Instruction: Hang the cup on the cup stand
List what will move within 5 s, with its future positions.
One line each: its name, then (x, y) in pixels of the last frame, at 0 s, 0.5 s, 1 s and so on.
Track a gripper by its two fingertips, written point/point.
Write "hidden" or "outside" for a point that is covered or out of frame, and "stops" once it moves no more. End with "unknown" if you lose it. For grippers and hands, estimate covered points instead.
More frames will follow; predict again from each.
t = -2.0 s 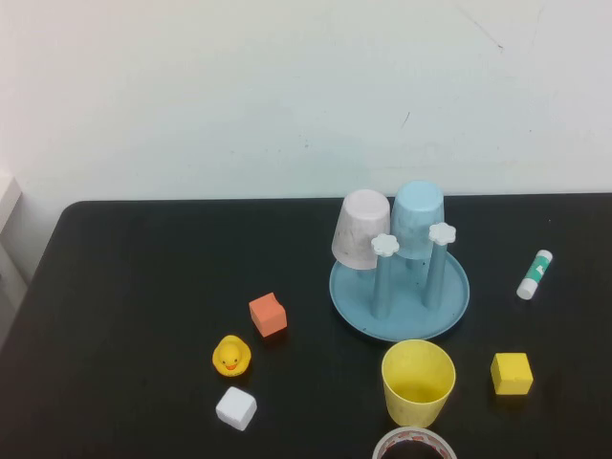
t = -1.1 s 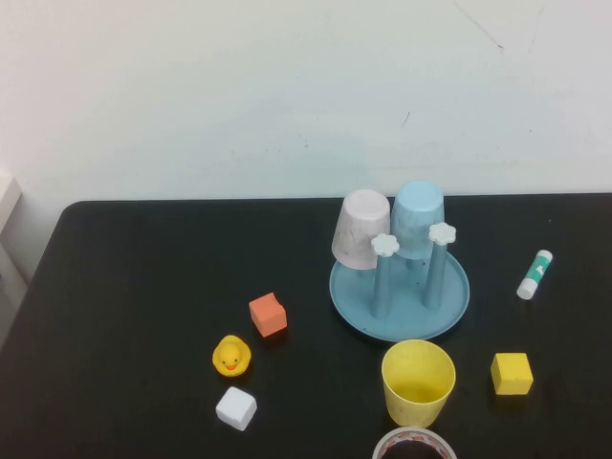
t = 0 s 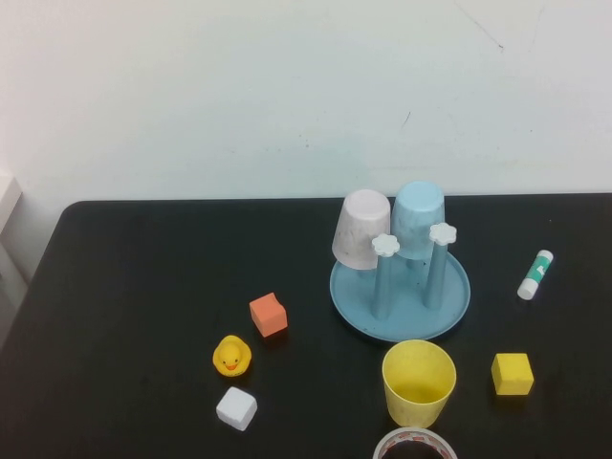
yellow plastic cup: (418, 382) (418, 382) (418, 382) (418, 381) (418, 376) (418, 371) (285, 238) (116, 260) (64, 295) (45, 290) (27, 216)
robot's left gripper: outside outside outside outside outside (3, 371)/(13, 369) (18, 297)/outside (49, 305)/(9, 236) (48, 302)/(6, 236) (22, 289)/outside outside
robot's right gripper: outside outside outside (474, 335)/(476, 333) (438, 369)/(457, 351) (438, 366)/(440, 365) (321, 211)/(322, 210) (103, 212)/(104, 209) (53, 244)/(54, 241) (43, 281)/(58, 229) (193, 347)/(195, 295)

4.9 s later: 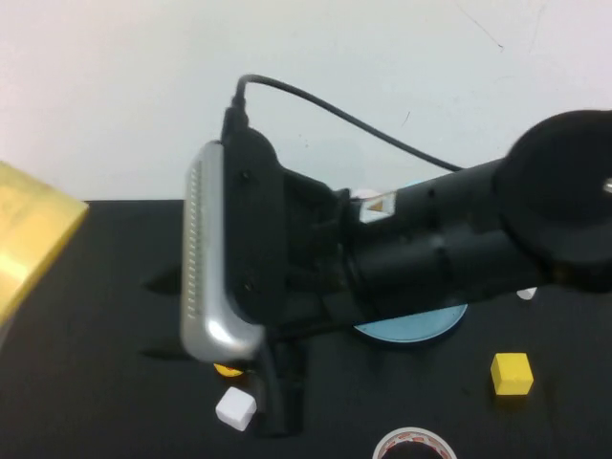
yellow plastic cup: (17, 239) (65, 126) (309, 163) (408, 185) (404, 203) (399, 216) (393, 230) (389, 237) (381, 268) (378, 274) (378, 273)
robot's left gripper: outside (15, 63)/(88, 80) (334, 100)/(375, 166) (405, 139)/(444, 168) (399, 163)/(437, 185) (390, 187)/(429, 202) (389, 194)/(427, 208) (385, 204)/(424, 223) (375, 195)/(420, 209) (334, 94)/(351, 102) outside
robot's right gripper: (148, 334)/(154, 278) (490, 385)/(490, 381) outside outside outside outside outside outside stops

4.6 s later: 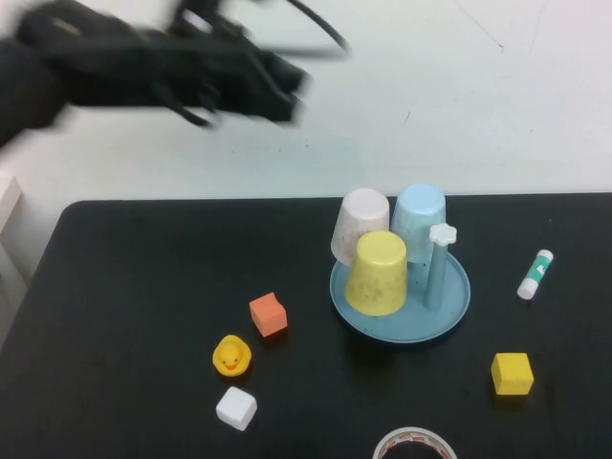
robot's left gripper: (295, 59)/(304, 63) outside outside outside outside outside outside stops

